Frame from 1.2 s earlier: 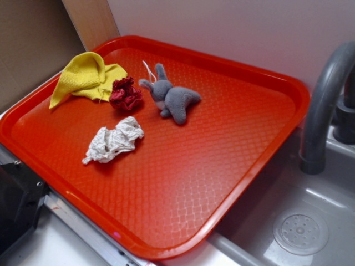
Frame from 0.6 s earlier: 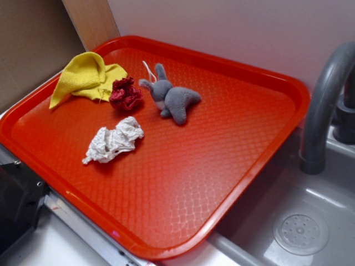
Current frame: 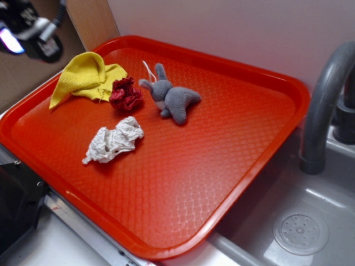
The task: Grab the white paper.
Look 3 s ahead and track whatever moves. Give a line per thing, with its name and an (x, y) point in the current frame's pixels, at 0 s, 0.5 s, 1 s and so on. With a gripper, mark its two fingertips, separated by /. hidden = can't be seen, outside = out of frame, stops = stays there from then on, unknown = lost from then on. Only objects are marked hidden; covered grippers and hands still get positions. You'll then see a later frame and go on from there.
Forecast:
crumpled white paper: (113, 141) (113, 141) (113, 142) (112, 144) (112, 143) (103, 126) (63, 50)
robot's right gripper: (27, 45)/(56, 49) (78, 96)/(104, 104) (96, 119)/(123, 132) (108, 136)/(134, 153) (116, 141)/(133, 153) (110, 131)/(118, 137) (69, 48)/(78, 52)

